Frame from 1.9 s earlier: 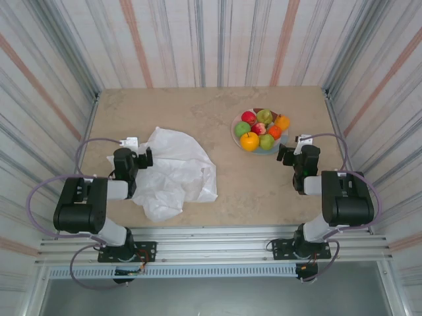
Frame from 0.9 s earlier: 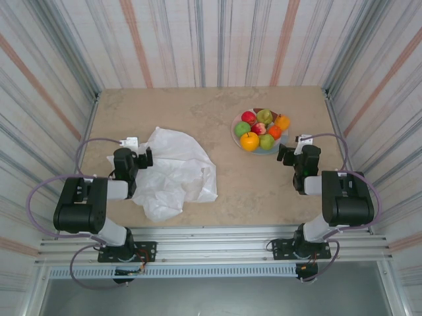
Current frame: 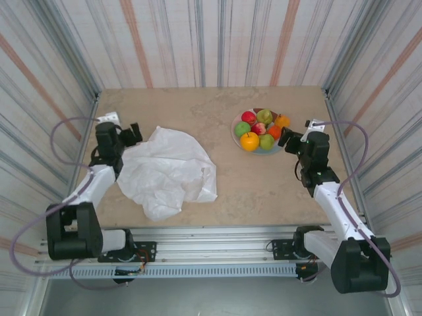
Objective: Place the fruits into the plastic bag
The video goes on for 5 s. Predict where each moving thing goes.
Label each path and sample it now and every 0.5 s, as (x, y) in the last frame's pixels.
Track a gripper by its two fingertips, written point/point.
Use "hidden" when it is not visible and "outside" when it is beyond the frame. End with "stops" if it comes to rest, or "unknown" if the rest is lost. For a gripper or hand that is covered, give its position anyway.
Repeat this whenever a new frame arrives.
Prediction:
white plastic bag: (169, 172) (169, 172) (169, 172) (173, 170) (178, 167) (177, 167) (177, 160) (174, 149) (174, 147) (175, 149) (176, 150)
robot's left gripper: (115, 130)/(137, 124) (138, 151)/(152, 142) (156, 166)/(176, 163) (168, 165)/(186, 170) (180, 166)/(195, 175) (184, 165)/(197, 174) (190, 162)/(191, 162) (170, 136)/(170, 136) (173, 131)/(173, 130) (177, 134)/(177, 134) (170, 147)/(178, 149)
robot's right gripper: (285, 127)/(308, 134) (235, 154)/(253, 154) (204, 190)/(217, 190) (215, 177)/(215, 177) (217, 165)/(217, 165) (217, 166)/(217, 166) (216, 163)/(216, 163) (215, 133)/(216, 133) (210, 141)/(228, 135) (215, 158)/(232, 154) (205, 139)/(205, 139)

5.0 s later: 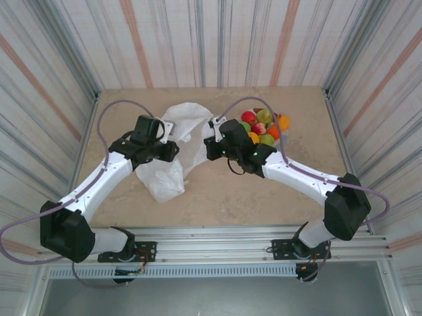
white plastic bag: (176, 150) (175, 150) (175, 151) (179, 142) (179, 146) stops
large yellow-orange fruit: (249, 141) (249, 141) (249, 141) (249, 141) hidden (249, 141) (249, 141) (249, 141) (245, 151) (240, 164) (218, 168)
robot's left gripper: (170, 147)/(178, 149) (171, 140)/(188, 148) (172, 138)/(172, 138) (175, 132)/(175, 132) (177, 130)/(177, 130) (176, 132)/(176, 132) (177, 132)/(177, 132) (177, 132)/(177, 132) (177, 132)/(177, 132) (179, 131)/(179, 131) (182, 131)/(182, 131)
robot's right gripper: (206, 139)/(206, 139) (204, 142)/(204, 142) (215, 142)/(215, 142) (214, 131)/(225, 126) (209, 141)/(229, 132) (244, 135)/(266, 131) (239, 138)/(260, 131) (239, 141)/(257, 133) (240, 141)/(256, 134) (230, 168)/(245, 158) (207, 172)/(221, 162)

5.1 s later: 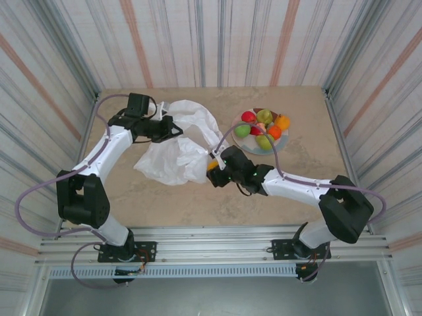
large yellow-orange fruit: (215, 169) (210, 150) (199, 155) (196, 162) (180, 168) (177, 168) (173, 168) stops
robot's left gripper: (182, 131)/(182, 131) (189, 134)/(189, 134) (194, 133)/(194, 133) (195, 135)/(195, 135) (193, 136)/(193, 136) (182, 132)/(182, 132) (178, 133)/(178, 132) stops
robot's right gripper: (207, 172)/(221, 162) (202, 148)/(219, 145) (197, 145)/(212, 150) (190, 145)/(205, 153) (190, 146)/(204, 152) (206, 154)/(223, 152) (234, 148)/(254, 144) (262, 141)/(283, 144) (256, 140)/(275, 144) (257, 140)/(273, 145) (258, 140)/(270, 143)

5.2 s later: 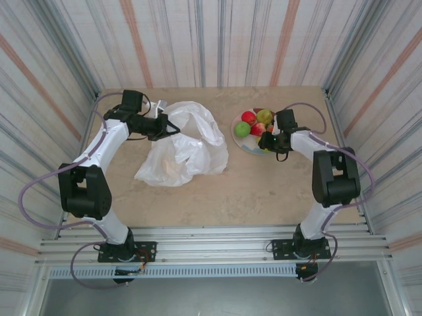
yellow-green pear: (265, 143) (244, 159) (229, 165) hidden hidden hidden hidden hidden hidden hidden hidden
robot's left gripper: (179, 130)/(179, 130) (183, 131)/(183, 131) (187, 133)/(187, 133) (193, 136)/(193, 136) (194, 136)/(194, 136) (194, 136)/(194, 136) (194, 136)/(194, 136) (188, 133)/(188, 133) (186, 132)/(186, 132) stops
robot's right gripper: (260, 142)/(272, 145) (241, 160)/(253, 159) (217, 165)/(228, 164) (199, 155)/(210, 157) (195, 149)/(205, 154) (185, 141)/(198, 149) (187, 143)/(200, 149) (204, 151)/(220, 151) (228, 144)/(247, 142) (239, 129)/(259, 128) (233, 126)/(252, 123)

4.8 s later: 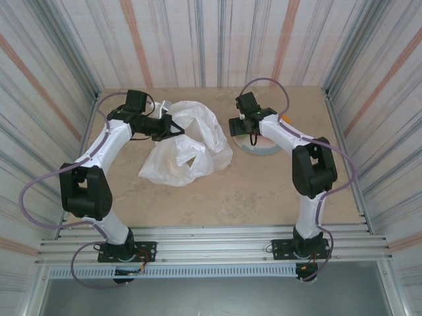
white plastic bag: (187, 145) (187, 145) (187, 145) (187, 145) (187, 145) (185, 145) (183, 145) (181, 144) (179, 144) stops
bright green apple: (242, 129) (242, 129) (241, 130) (243, 132) (238, 150) (226, 159) (219, 158) hidden hidden hidden (192, 159)
robot's right gripper: (234, 127)/(252, 124) (234, 127)/(252, 124) (234, 130)/(248, 126) (235, 132)/(249, 129) (239, 143)/(253, 141) (218, 158)/(231, 154) (202, 154)/(214, 151) (189, 143)/(201, 146) (183, 137)/(195, 144) (181, 136)/(195, 146) (183, 136)/(198, 147)

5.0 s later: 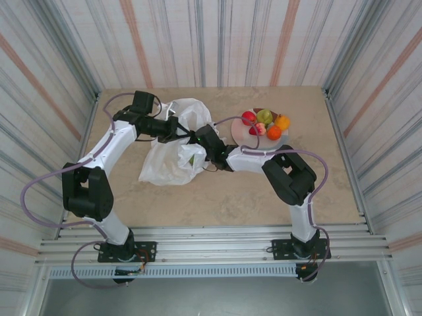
white plastic bag: (178, 143) (177, 143) (179, 145) (180, 146) (182, 148) (184, 150) (185, 150) (186, 145) (187, 141) (194, 147) (198, 149)
bright green apple: (192, 159) (192, 161) (190, 165) (188, 169) (188, 169) (188, 169) (189, 169) hidden hidden hidden hidden
robot's left gripper: (190, 134)/(190, 134) (188, 133)/(188, 133) (186, 131)/(186, 131) (186, 131)/(186, 131) (183, 131)/(183, 131) (183, 132)/(183, 132) (183, 132)/(183, 132) (183, 131)/(183, 131) (175, 123)/(175, 123) (182, 127)/(182, 127) (184, 130)/(184, 130)
robot's right gripper: (183, 136)/(198, 147) (183, 140)/(198, 149) (179, 151)/(193, 158) (182, 159)/(197, 162) (206, 166)/(223, 165) (230, 148)/(247, 147) (223, 167)/(235, 172) (221, 164)/(221, 164) (212, 151)/(212, 151) (227, 156)/(235, 157) (251, 139)/(269, 142)

